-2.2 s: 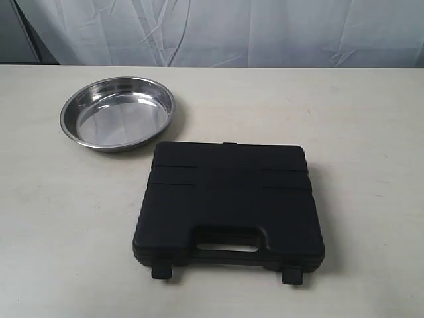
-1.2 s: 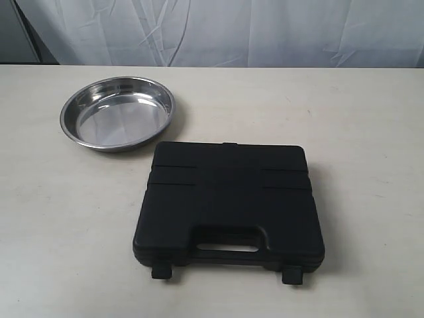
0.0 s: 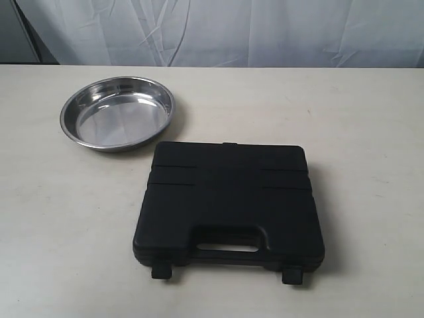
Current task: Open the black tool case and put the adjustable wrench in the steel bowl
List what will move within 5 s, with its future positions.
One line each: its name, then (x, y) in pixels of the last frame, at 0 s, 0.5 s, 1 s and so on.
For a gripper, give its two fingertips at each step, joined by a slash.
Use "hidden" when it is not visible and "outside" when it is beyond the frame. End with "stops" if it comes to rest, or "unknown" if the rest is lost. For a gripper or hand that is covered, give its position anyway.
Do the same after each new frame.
black tool case: (229, 207) (229, 207) (229, 207) (232, 210) (236, 213) (238, 215) stops
robot's right gripper: outside (218, 202)/(223, 193) (191, 272)/(200, 242) (190, 266)/(194, 250) (189, 261)/(193, 249) (181, 258)/(185, 245) (177, 256)/(181, 246) (171, 261)/(181, 236) (181, 263)/(185, 251) (180, 263)/(185, 250) (179, 267)/(186, 249)

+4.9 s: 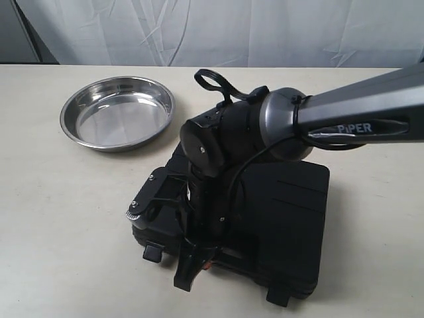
black tool case: (237, 216) (237, 216) (236, 217) (236, 217) (236, 213) (245, 197) (292, 167) (337, 150) (346, 148) (356, 145) (361, 144)
adjustable wrench with black handle: hidden hidden hidden hidden hidden hidden (275, 191) (308, 178) (317, 176) (326, 174) (328, 171)
robot's right gripper: (180, 263)/(185, 250) (176, 272)/(186, 247) (180, 263)/(185, 251) (181, 261)/(186, 249) (175, 244)/(181, 232) (193, 166)/(199, 153) (261, 74)/(268, 67) (357, 45)/(366, 40) (396, 41)/(406, 36) (407, 40)/(418, 35) (414, 42)/outside

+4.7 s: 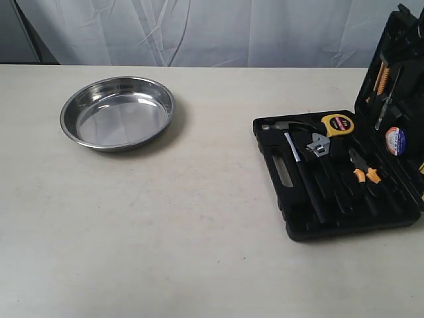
black tool case: (360, 144) (362, 143) (365, 143) (362, 139) (317, 146) (317, 160) stops
adjustable wrench with black handle: (329, 173) (327, 170) (324, 167) (311, 162) (249, 158) stops
robot's right gripper: (409, 43)/(420, 37) (415, 41)/outside (422, 50)/outside (422, 59)/outside (400, 87)/(412, 82) (397, 93)/(420, 84) (302, 98)/(327, 94) (214, 132)/(236, 130) (223, 144)/(241, 143) (222, 139)/(241, 138) (225, 143)/(244, 143)

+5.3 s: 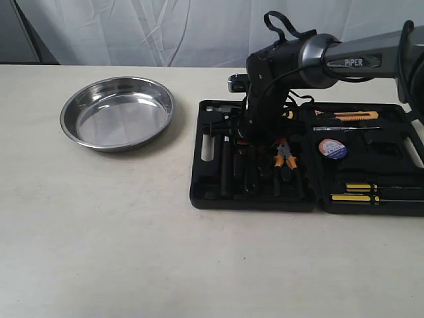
adjustable wrench with black handle: (250, 156) (250, 154) (254, 157) (258, 153) (258, 142) (227, 122) (154, 87) (121, 85) (125, 105) (130, 123) (138, 126)
round steel bowl: (118, 113) (118, 113) (118, 113) (118, 113) (118, 113) (118, 113) (118, 113) (118, 114) (123, 118) (136, 128) (138, 129)
robot's right gripper: (225, 146)/(243, 146) (225, 151)/(238, 150) (228, 141)/(241, 139) (228, 135)/(241, 133) (229, 124)/(242, 120) (198, 100)/(210, 95) (125, 73)/(137, 68) (92, 70)/(105, 65) (94, 93)/(105, 87) (102, 113)/(113, 108) (107, 113)/(118, 108)

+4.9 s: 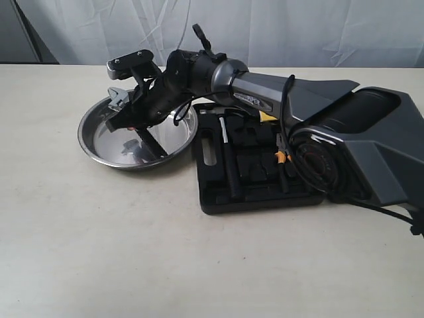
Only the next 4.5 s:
adjustable wrench with black handle: (137, 124) (140, 134) stops
robot's right gripper: (107, 113)/(118, 108) (105, 118)/(119, 111) (97, 71)/(98, 71) (178, 86)/(178, 86) (294, 75)/(294, 75) (421, 109)/(422, 109) outside outside stops

